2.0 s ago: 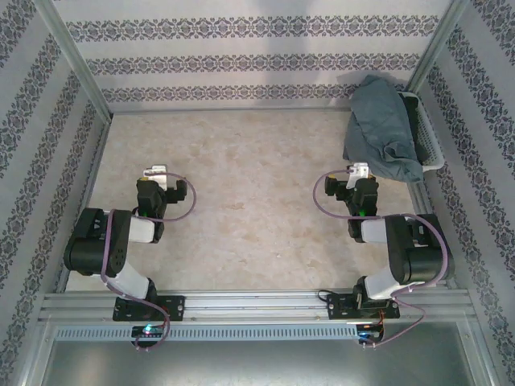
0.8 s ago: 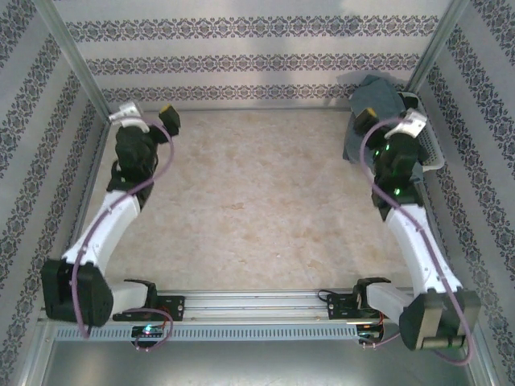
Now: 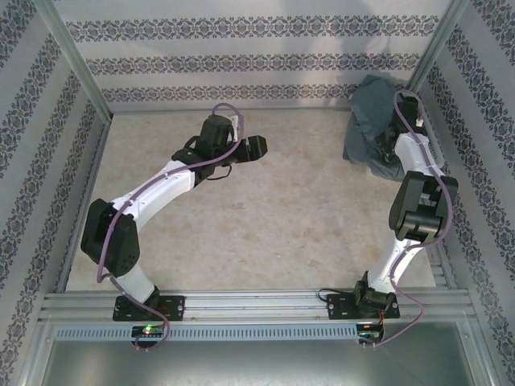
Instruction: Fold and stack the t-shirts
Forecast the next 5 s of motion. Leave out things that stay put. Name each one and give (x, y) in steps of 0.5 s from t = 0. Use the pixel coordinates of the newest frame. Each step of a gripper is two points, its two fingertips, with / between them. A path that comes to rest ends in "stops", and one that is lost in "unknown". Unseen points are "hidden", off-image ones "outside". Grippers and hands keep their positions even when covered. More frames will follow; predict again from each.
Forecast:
blue-grey t-shirt: (381, 131) (381, 127) (308, 142) (230, 183) (230, 183) (231, 183) (234, 178) (243, 167) (249, 151) (245, 145) (233, 152)
robot's left gripper: (246, 149)/(265, 146) (240, 143)/(248, 141) (179, 140)/(187, 136) (170, 181)/(185, 174) (191, 237)/(207, 227) (198, 230)/(205, 225) (196, 207)/(197, 207) (191, 171)/(191, 171) (170, 120)/(170, 120) (135, 98)/(136, 97) (155, 117)/(166, 102)
robot's right gripper: (385, 143)/(395, 157) (390, 114)/(391, 114) (253, 93)/(256, 93) (240, 144)/(258, 145) (316, 189)/(334, 197) (315, 188)/(330, 196) (319, 184)/(320, 184) (328, 158)/(329, 158) (363, 116)/(364, 117) (396, 91)/(396, 92) (326, 96)/(339, 106)

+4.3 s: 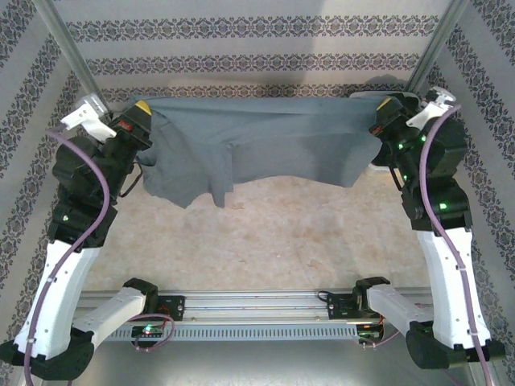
blue-grey t-shirt: (249, 142) (238, 150) (226, 157) (214, 164) (214, 164) (214, 164) (215, 164) (215, 164) (215, 164) (227, 167) (235, 169)
robot's left gripper: (142, 104)/(142, 104) (151, 81)/(154, 78) (146, 145)/(157, 131) (131, 202)/(144, 186) (143, 200)/(153, 188) (135, 188)/(147, 175) (137, 193)/(149, 179) (139, 192)/(151, 179) (142, 195)/(153, 181) (148, 195)/(160, 182) (157, 206)/(170, 197)
robot's right gripper: (388, 101)/(389, 102) (351, 69)/(354, 72) (329, 131)/(341, 141) (310, 161)/(323, 170) (303, 161)/(315, 168) (302, 169)/(311, 174) (311, 175)/(312, 175) (307, 167)/(319, 171) (306, 175)/(312, 177) (329, 181)/(329, 181) (331, 182)/(331, 182)

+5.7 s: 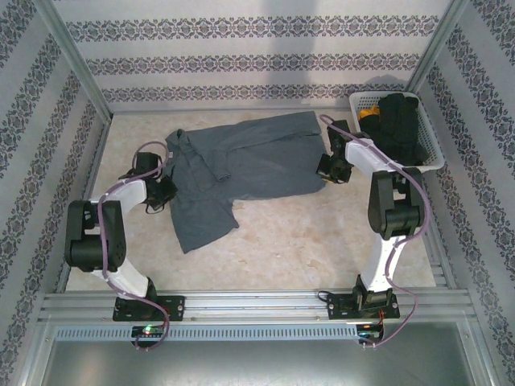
blue-grey t-shirt: (236, 169) (245, 135) (236, 133) (231, 131) (238, 138) (245, 149) (245, 163) stops
robot's left gripper: (171, 195)/(171, 195) (141, 112)/(141, 112) (91, 76)/(91, 76) (120, 76)/(120, 75) (82, 29)/(83, 28) (148, 209)/(158, 195) (168, 218)/(179, 209) (181, 214)/(194, 208) (190, 211)/(202, 207) (188, 238)/(200, 233) (186, 248)/(194, 243)
robot's right gripper: (327, 179)/(328, 179) (346, 96)/(346, 96) (392, 71)/(392, 72) (351, 63)/(351, 63) (373, 35)/(374, 35) (338, 175)/(349, 184) (329, 184)/(341, 192) (320, 175)/(331, 182) (317, 177)/(328, 183) (306, 188)/(318, 192) (316, 194)/(328, 199)

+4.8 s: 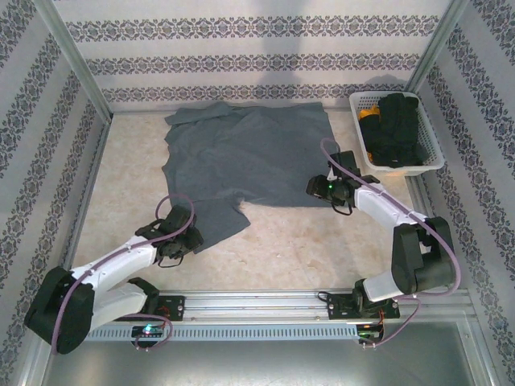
blue-grey t-shirt: (245, 163) (245, 163) (244, 165) (244, 168) (244, 172) (245, 177) (249, 178) (253, 166) (253, 161) stops
robot's left gripper: (185, 247)/(198, 240) (189, 243)/(189, 243) (178, 243)/(179, 243) (176, 246)/(176, 246) (174, 250)/(174, 250) (174, 252)/(174, 251) (181, 221)/(181, 220) (178, 166)/(178, 166) (170, 152)/(170, 152) (172, 143)/(173, 142) (170, 151)/(182, 141)
robot's right gripper: (311, 189)/(323, 194) (328, 200)/(339, 207) (337, 203)/(348, 211) (341, 200)/(348, 206) (341, 204)/(345, 207) (347, 217)/(348, 218) (346, 215)/(347, 215) (341, 189)/(341, 189) (342, 179)/(342, 179) (341, 170)/(341, 170) (336, 163)/(346, 173)

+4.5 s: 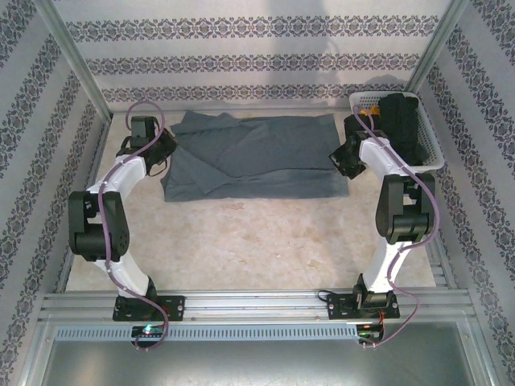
blue-grey t-shirt: (253, 158) (253, 158) (253, 158) (253, 158) (252, 158) (248, 171) (245, 191) (247, 195) (249, 199) stops
robot's left gripper: (172, 143)/(172, 143) (170, 151)/(182, 141) (162, 203)/(172, 192) (168, 203)/(173, 195) (172, 189)/(172, 189) (158, 211)/(158, 210) (149, 243)/(150, 242) (153, 235)/(161, 223) (189, 243)/(196, 233) (197, 233)/(197, 233) (210, 206)/(210, 206)
robot's right gripper: (341, 170)/(341, 170) (336, 163)/(346, 173) (338, 192)/(349, 202) (337, 194)/(346, 202) (342, 196)/(342, 197) (334, 203)/(335, 203) (343, 238)/(344, 239) (314, 212)/(327, 218) (288, 209)/(299, 214) (290, 208)/(300, 212) (291, 203)/(299, 207)

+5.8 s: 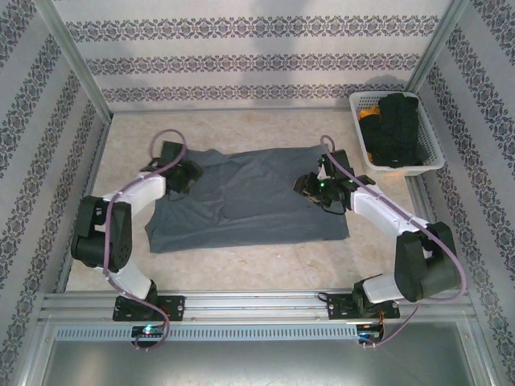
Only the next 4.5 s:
robot's left gripper: (191, 182)/(199, 173) (152, 168)/(157, 159) (154, 170)/(157, 164) (153, 154)/(154, 153) (155, 130)/(155, 129) (156, 130)/(156, 129) (157, 130)/(157, 130) (157, 119)/(157, 119) (157, 117)/(158, 116) (138, 148)/(138, 148)
robot's right gripper: (296, 189)/(305, 194) (296, 163)/(304, 169) (296, 163)/(304, 169) (304, 153)/(313, 159) (324, 144)/(332, 149) (324, 139)/(330, 144) (321, 143)/(328, 147) (324, 142)/(324, 143) (326, 129)/(326, 129) (329, 144)/(329, 145)

